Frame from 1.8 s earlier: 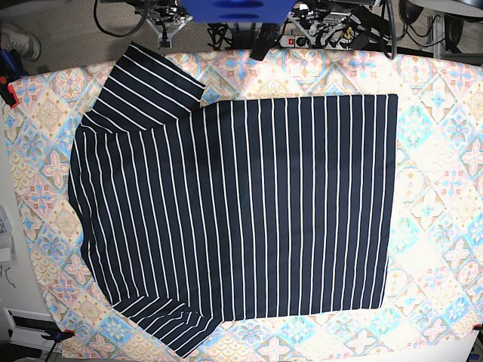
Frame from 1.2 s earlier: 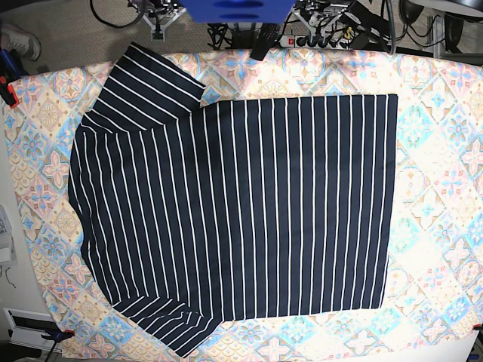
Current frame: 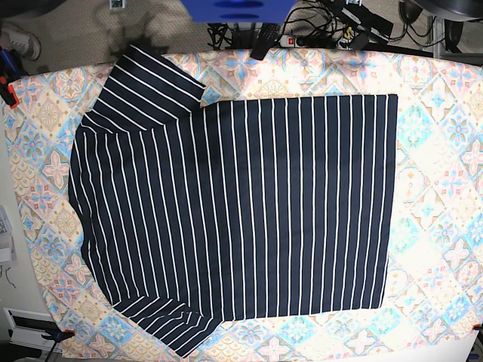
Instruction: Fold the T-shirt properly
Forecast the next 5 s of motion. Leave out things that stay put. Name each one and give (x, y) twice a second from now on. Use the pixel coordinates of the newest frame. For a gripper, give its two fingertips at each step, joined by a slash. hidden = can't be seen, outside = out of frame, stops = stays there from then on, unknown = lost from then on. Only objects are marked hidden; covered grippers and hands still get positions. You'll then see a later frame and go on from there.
robot's left gripper: outside (360, 12)/(360, 12) (363, 69)/(362, 69) (383, 95)/(383, 95) (386, 87)/(380, 101) (381, 89)/(375, 104) (376, 96)/(373, 110) (373, 99)/(373, 100) stops
robot's right gripper: outside (101, 7)/(101, 7) (74, 34)/(74, 34) (72, 41)/(72, 41) (72, 47)/(72, 47) (72, 47)/(72, 47) (72, 47)/(72, 47) (84, 53)/(75, 54) (118, 53)/(103, 54) (120, 69)/(104, 71) (122, 73)/(105, 74)

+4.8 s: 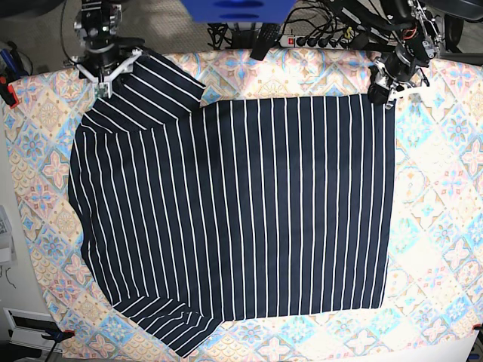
navy striped T-shirt: (229, 201) (229, 201) (227, 198) (226, 191) (226, 184) (225, 184) (227, 200) (228, 206) stops
robot's left gripper: (372, 97)/(372, 98) (372, 97)/(372, 98) (372, 92)/(371, 92) (384, 66)/(383, 67) (387, 54)/(387, 55) (393, 99)/(393, 100) (404, 167)/(403, 167) (395, 193)/(395, 194) (381, 201)/(380, 201) (386, 166)/(375, 176) (387, 126)/(381, 139)
robot's right gripper: (122, 72)/(105, 74) (125, 72)/(116, 72) (121, 62)/(120, 62) (110, 46)/(109, 46) (93, 32)/(92, 32) (81, 91)/(81, 91) (82, 156)/(82, 156) (106, 178)/(105, 178) (113, 197)/(112, 197) (116, 196)/(96, 196) (112, 163)/(91, 164)

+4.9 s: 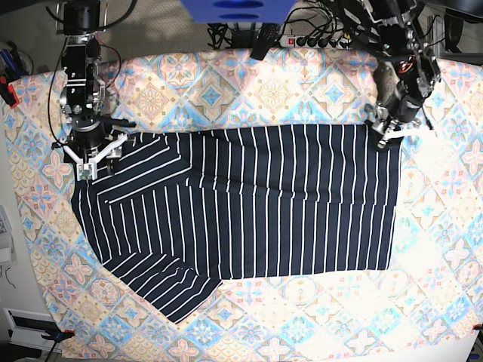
navy striped T-shirt: (229, 207) (229, 207) (229, 207) (229, 207) (229, 207) (227, 202) (224, 174) (225, 149) (217, 147) (210, 145) (208, 144)
robot's left gripper: (385, 134)/(378, 146) (386, 124)/(381, 137) (376, 138)/(376, 138) (376, 138)/(376, 138) (376, 137)/(376, 138) (375, 133)/(375, 134) (382, 101)/(382, 101) (384, 78)/(383, 78) (388, 71)/(384, 78) (400, 76)/(396, 83) (402, 99)/(398, 106)
robot's right gripper: (112, 164)/(91, 165) (113, 162)/(92, 163) (96, 148)/(76, 147) (99, 145)/(84, 135) (103, 143)/(88, 131) (102, 134)/(102, 133) (78, 101)/(78, 101) (77, 82)/(77, 82) (66, 90)/(61, 86) (51, 87)/(45, 81) (56, 84)/(50, 77)

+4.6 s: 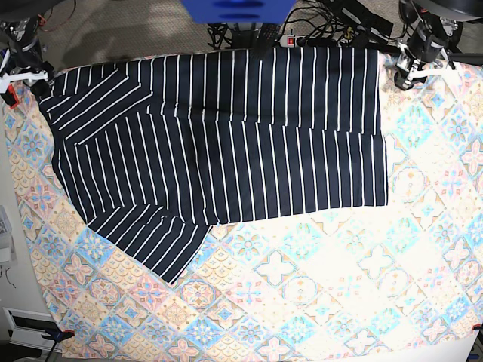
robot's left gripper: (401, 80)/(397, 87) (402, 100)/(398, 108) (405, 123)/(401, 130) (409, 169)/(404, 177) (391, 196)/(386, 203) (396, 187)/(386, 200) (385, 187)/(371, 201) (365, 189)/(364, 190) (365, 179)/(365, 180) (374, 176)/(374, 176) (383, 162)/(383, 162)
robot's right gripper: (49, 86)/(43, 79) (60, 91)/(53, 84) (58, 145)/(51, 138) (87, 177)/(77, 172) (88, 176)/(78, 171) (88, 175)/(78, 170) (89, 174)/(79, 169) (88, 174)/(78, 169) (90, 179)/(80, 174) (121, 208)/(109, 208) (109, 225)/(85, 223)

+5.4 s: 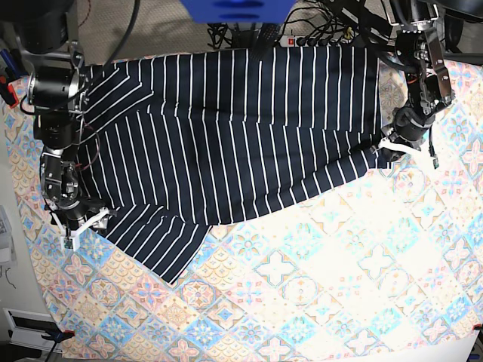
navy striped T-shirt: (203, 140) (202, 140) (201, 137) (201, 129) (202, 122) (202, 115) (202, 112) (202, 109) stops
robot's left gripper: (386, 154)/(385, 155) (385, 153)/(385, 154) (385, 154)/(385, 154) (385, 155)/(385, 155) (385, 150)/(385, 150) (393, 138)/(392, 139) (401, 127)/(400, 127) (394, 119)/(393, 119) (368, 101)/(368, 101) (379, 97)/(363, 100) (378, 98)/(362, 102)
robot's right gripper: (108, 221)/(85, 219) (104, 205)/(81, 203) (97, 196)/(95, 196) (83, 177)/(82, 177) (68, 160)/(67, 160) (70, 146)/(69, 146) (66, 137)/(65, 137) (63, 130)/(62, 131) (63, 129)/(62, 129) (59, 130)/(50, 131) (83, 171)/(64, 171)

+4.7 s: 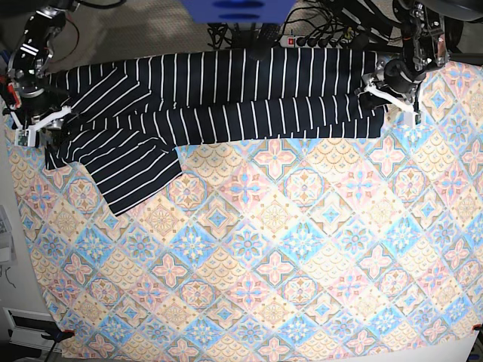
navy striped T-shirt: (202, 108) (202, 108) (202, 108) (202, 108) (203, 107) (206, 104) (209, 101) stops
robot's left gripper: (378, 97)/(363, 101) (377, 98)/(362, 102) (378, 98)/(362, 102) (378, 99)/(362, 103) (378, 99)/(362, 103) (378, 104)/(362, 108) (378, 106)/(362, 110) (381, 107)/(359, 113) (400, 105)/(368, 117) (390, 100)/(359, 111) (372, 101)/(348, 106)
robot's right gripper: (60, 137)/(42, 135) (90, 199)/(71, 199) (107, 194)/(90, 193) (117, 184)/(102, 185) (111, 181)/(110, 181) (75, 148)/(74, 148) (61, 114)/(60, 114) (64, 115)/(54, 114) (95, 139)/(83, 139) (114, 134)/(102, 134) (114, 133)/(102, 133)

